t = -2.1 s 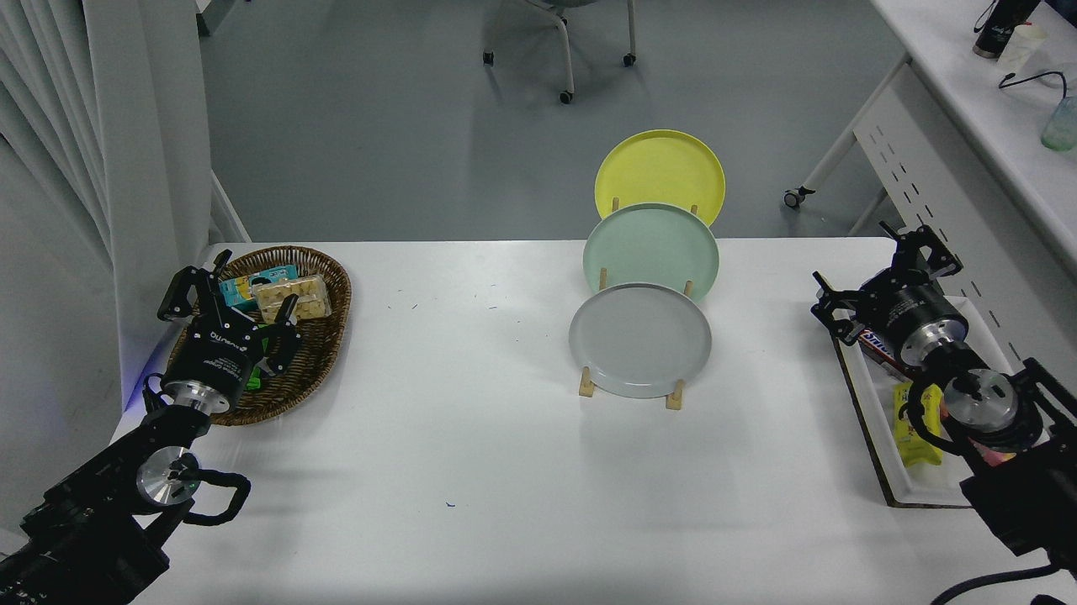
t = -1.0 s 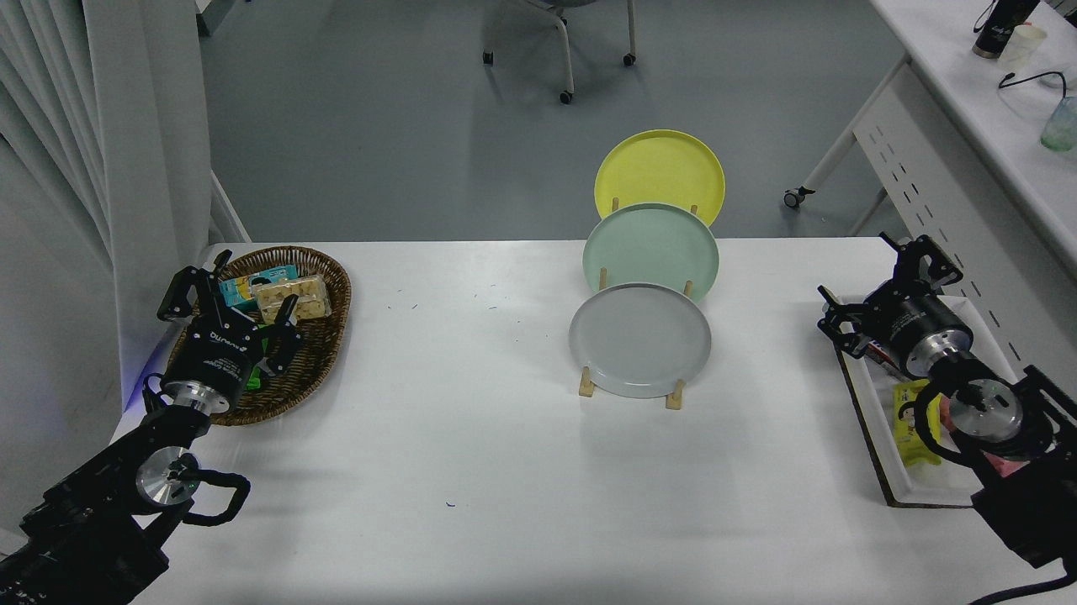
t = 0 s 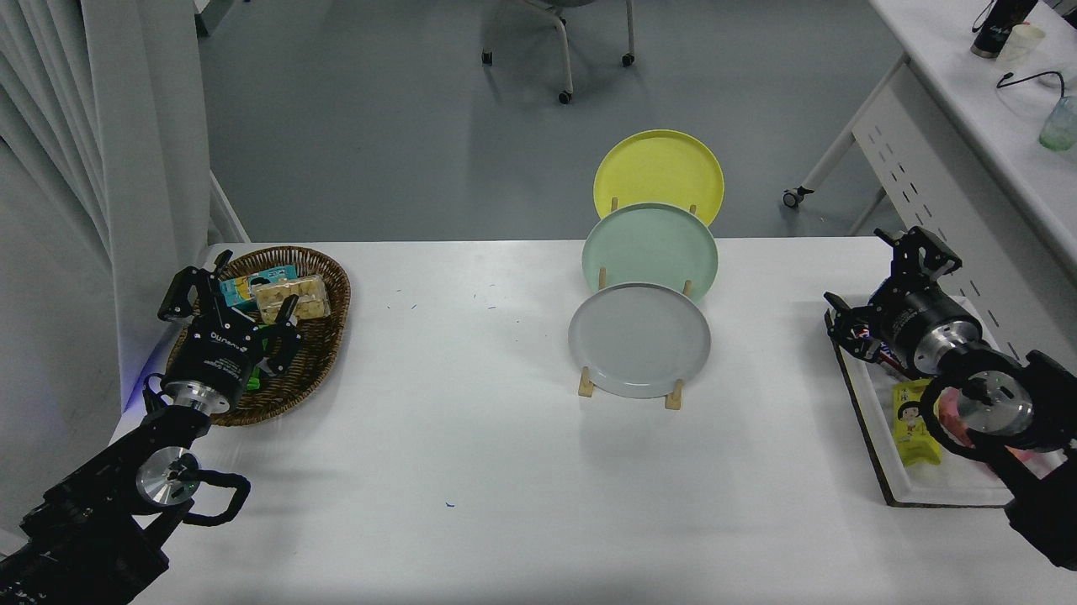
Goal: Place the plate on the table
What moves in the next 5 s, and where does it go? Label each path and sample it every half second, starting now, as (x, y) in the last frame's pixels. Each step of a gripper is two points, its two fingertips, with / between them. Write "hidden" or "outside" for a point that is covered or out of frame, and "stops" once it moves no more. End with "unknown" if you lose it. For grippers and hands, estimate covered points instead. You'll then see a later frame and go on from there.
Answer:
robot's right gripper: (884, 235)/(835, 291) (879, 252)/(833, 309) (880, 251)/(842, 313) (869, 243)/(834, 307) (842, 255)/(812, 319) (820, 226)/(784, 291) (756, 232)/(722, 296) (735, 230)/(694, 290) (736, 238)/(696, 298) (737, 257)/(696, 316) (708, 265)/(666, 319)

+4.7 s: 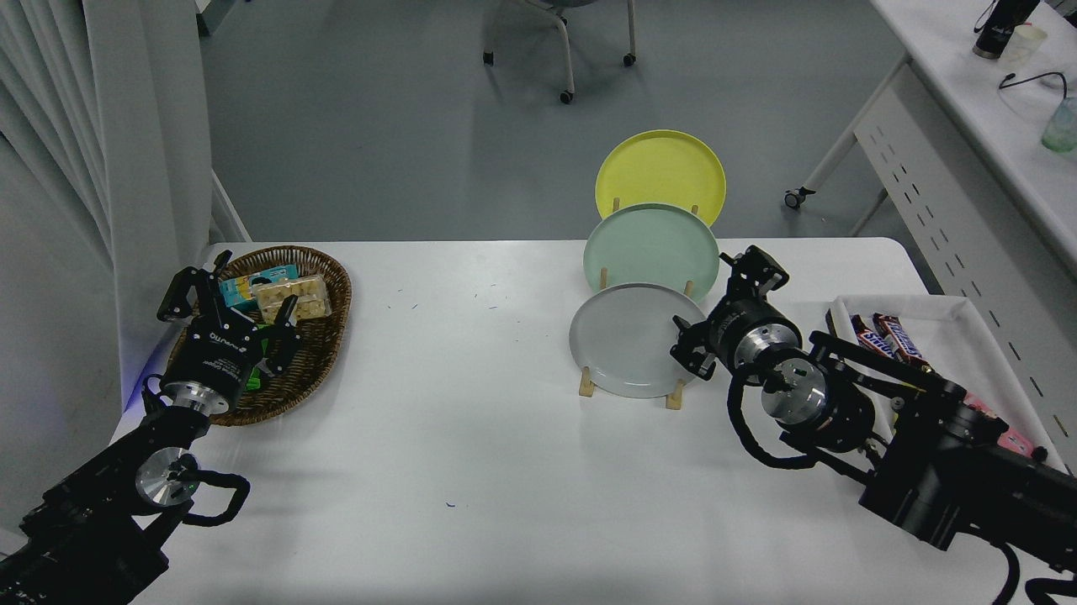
grey plate: (640, 339) (640, 339) (640, 339) (640, 339) (640, 339) (640, 339) (640, 339) (640, 339) (633, 334) (609, 319) (576, 289)
robot's right gripper: (728, 259)/(685, 316) (702, 259)/(664, 309) (688, 262)/(653, 307) (689, 261)/(658, 302) (691, 262)/(665, 297) (691, 260)/(664, 294) (685, 264)/(663, 291) (679, 276)/(670, 287) (672, 283)/(672, 283) (656, 275)/(656, 275) (623, 234)/(623, 234)

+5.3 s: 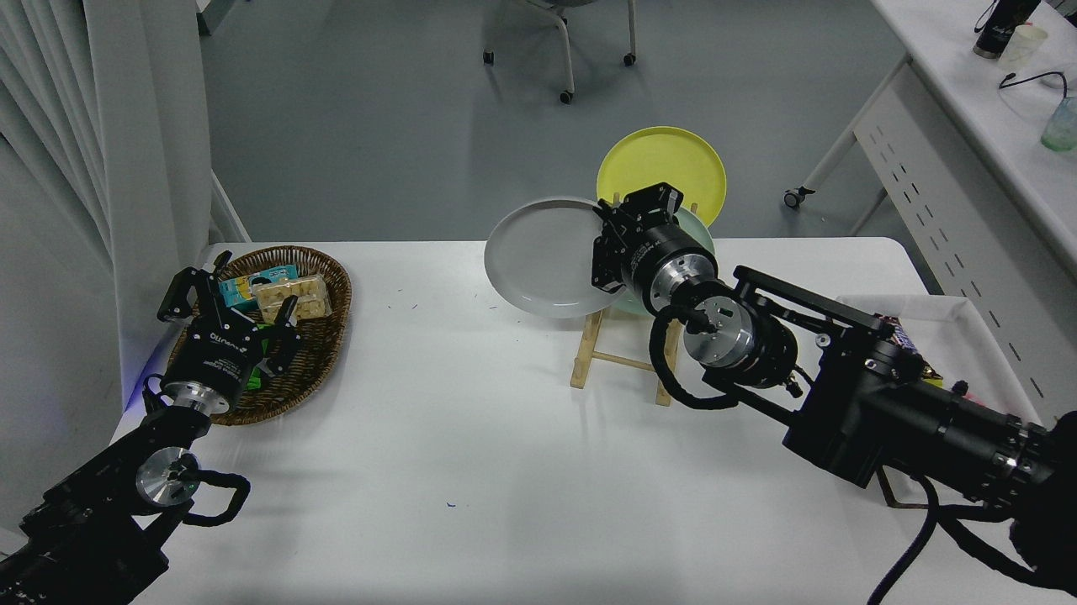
grey plate: (557, 257) (543, 204) (515, 181) (445, 225) (477, 338) (510, 427) (528, 459) (549, 462) (555, 440) (553, 449) (552, 464)
robot's right gripper: (607, 203)/(607, 203) (602, 137)/(602, 137) (554, 113)/(554, 113) (508, 146)/(508, 146) (514, 248)/(514, 248) (526, 346)/(526, 346) (545, 378)/(545, 378) (581, 391)/(581, 391) (600, 374)/(600, 374) (614, 390)/(614, 390) (607, 406)/(607, 406)

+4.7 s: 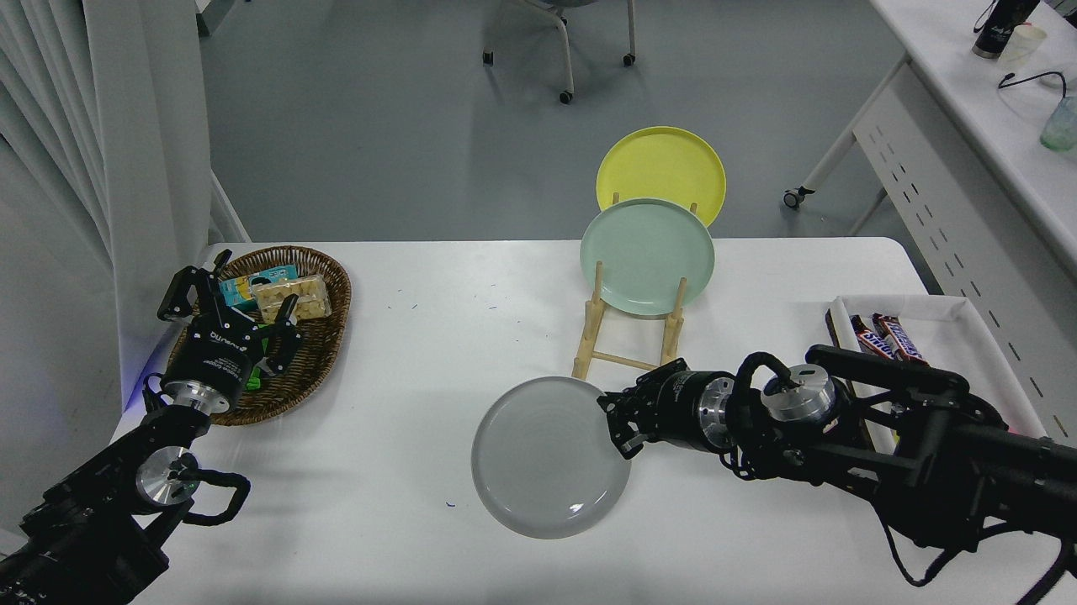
grey plate: (552, 457) (552, 469) (552, 480) (548, 489) (542, 495) stops
robot's right gripper: (608, 399)/(608, 399) (608, 416)/(608, 416) (614, 438)/(614, 438) (601, 453)/(601, 453) (638, 431)/(585, 458) (647, 420)/(596, 451) (624, 379)/(584, 428) (610, 320)/(585, 384) (599, 237)/(582, 310) (649, 138)/(623, 220) (808, 104)/(776, 186)

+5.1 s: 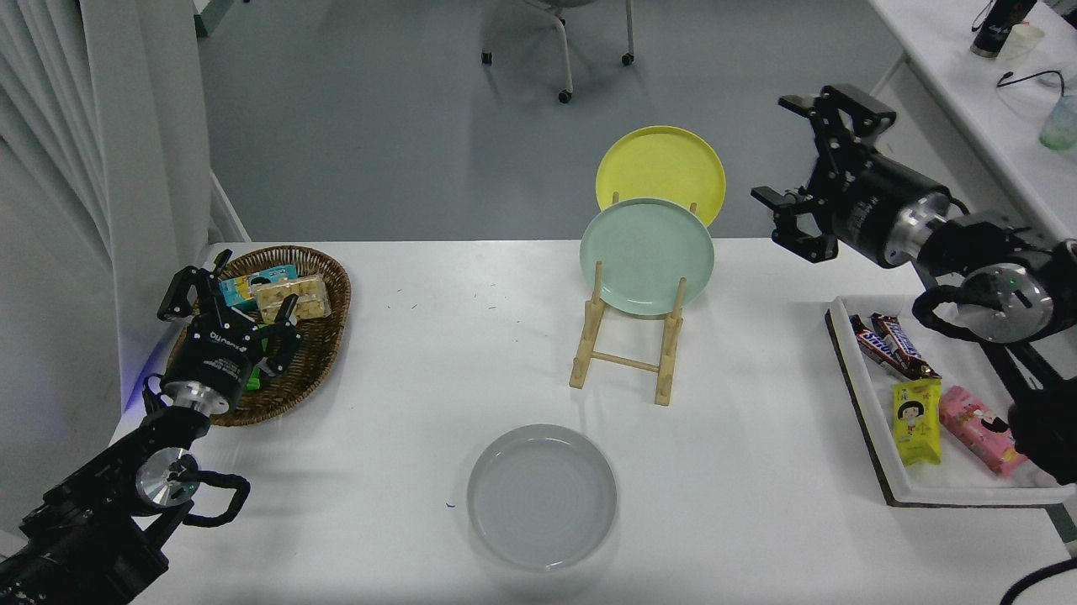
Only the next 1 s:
robot's right gripper: (835, 110)/(802, 190) (887, 190)/(842, 253) (849, 245)/(789, 292)

